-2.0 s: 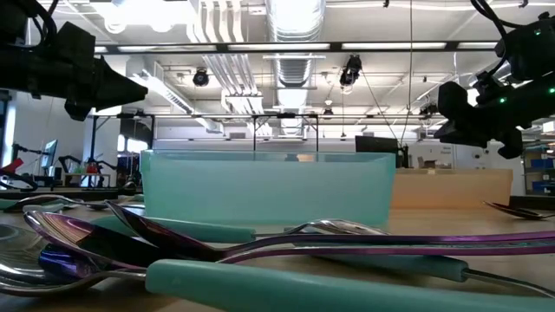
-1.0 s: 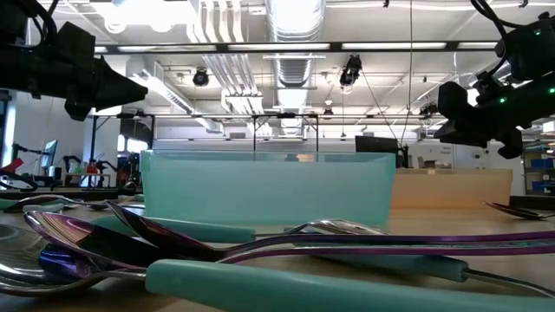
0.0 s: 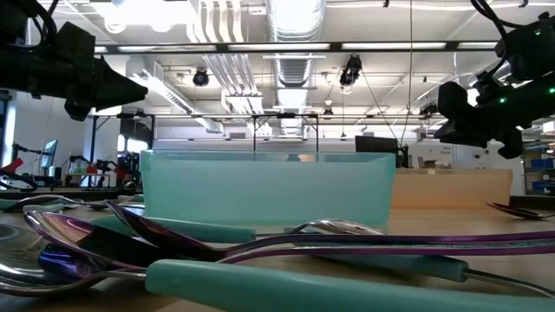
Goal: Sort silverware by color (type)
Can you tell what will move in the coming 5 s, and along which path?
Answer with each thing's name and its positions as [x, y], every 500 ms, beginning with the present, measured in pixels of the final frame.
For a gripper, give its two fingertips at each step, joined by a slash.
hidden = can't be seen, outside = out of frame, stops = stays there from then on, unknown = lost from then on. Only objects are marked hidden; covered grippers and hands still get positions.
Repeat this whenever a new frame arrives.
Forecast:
robot's right gripper: [440, 146]/[445, 148] [440, 145]/[445, 147] [438, 144]/[443, 147] [420, 111]/[424, 114] [405, 122]/[409, 125] [421, 150]/[426, 153] [468, 156]/[476, 159] [525, 175]/[537, 180] outside outside outside

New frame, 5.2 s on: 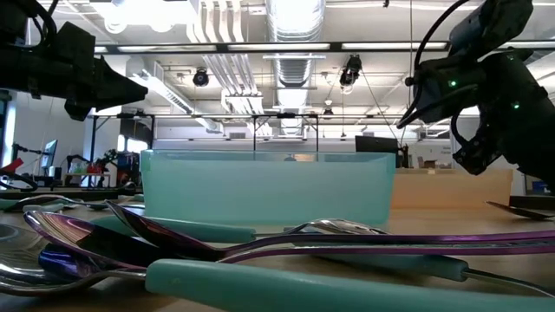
purple metal spoon: [553, 215] [516, 191] [457, 158] [427, 138] [416, 146] hidden hidden hidden hidden hidden hidden
robot's left gripper: [145, 96]/[147, 91] [145, 96]/[147, 91] [145, 96]/[147, 91] [145, 96]/[147, 91] [145, 96]/[147, 91] [145, 96]/[147, 91] [145, 96]/[147, 91] [145, 95]/[147, 91] [146, 63]/[147, 55] [165, 74]/[166, 66] [188, 84]/[192, 77]
robot's right gripper: outside [540, 192]/[540, 192] [444, 158]/[444, 158] [414, 128]/[414, 128] [416, 148]/[416, 147] [412, 151]/[414, 150] [408, 151]/[410, 149] [402, 154]/[407, 152] [401, 154]/[405, 153] [391, 151]/[395, 150] [390, 151]/[394, 150]

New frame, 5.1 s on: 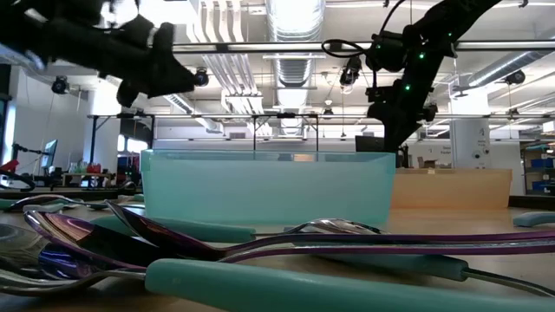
robot's left gripper: [196, 90]/[201, 85] [224, 141]/[229, 138] [253, 174]/[259, 172] [263, 186]/[269, 184] [265, 196]/[270, 194] [277, 185]/[283, 183] [277, 187]/[283, 185] [285, 200]/[291, 198] [278, 210]/[281, 210] [278, 197]/[282, 198] [284, 161]/[288, 160]
robot's right gripper: [390, 151]/[394, 150] [393, 153]/[397, 152] [405, 166]/[409, 165] [408, 168]/[411, 167] [408, 168]/[411, 167] [408, 168]/[411, 167] [408, 168]/[411, 167] [408, 168]/[411, 167] [409, 170]/[413, 168] stops

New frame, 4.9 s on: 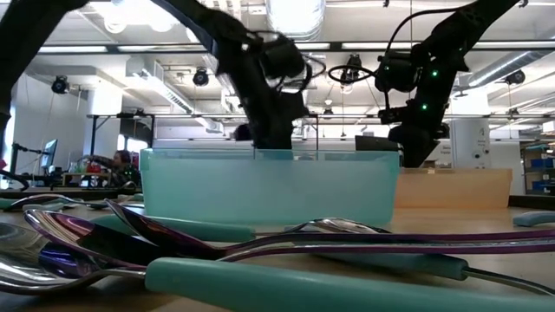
teal plastic bin: [271, 188] [271, 188] [261, 188] [250, 188] [238, 188] [222, 188] [206, 188] [195, 188] [204, 188] [213, 187] [224, 187]
teal-handled fork: [31, 203] [31, 203] [26, 203] [20, 202] [14, 202] [10, 201] [6, 201] stops
robot's left gripper: [287, 166]/[291, 166] [264, 144]/[267, 142] [250, 155]/[254, 151] [227, 159]/[230, 156] [161, 168]/[166, 163] [174, 155]/[179, 149] [133, 147]/[139, 147] [120, 170]/[128, 168] [160, 144]/[166, 138] [135, 126]/[138, 113] [145, 178]/[147, 169]

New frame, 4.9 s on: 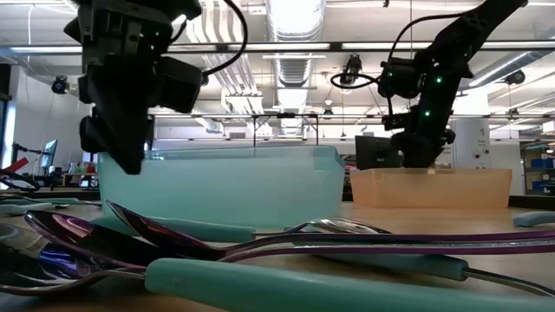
teal plastic bin: [220, 187] [239, 187] [251, 187] stops
robot's left gripper: [134, 175]/[137, 165] [172, 159]/[173, 154] [166, 121]/[168, 121] [153, 148]/[155, 149] [157, 159]/[160, 161] [147, 181]/[154, 185] [147, 192]/[154, 195] [150, 193]/[157, 195] [151, 206]/[156, 208] [156, 201]/[156, 201] [175, 160]/[175, 160]

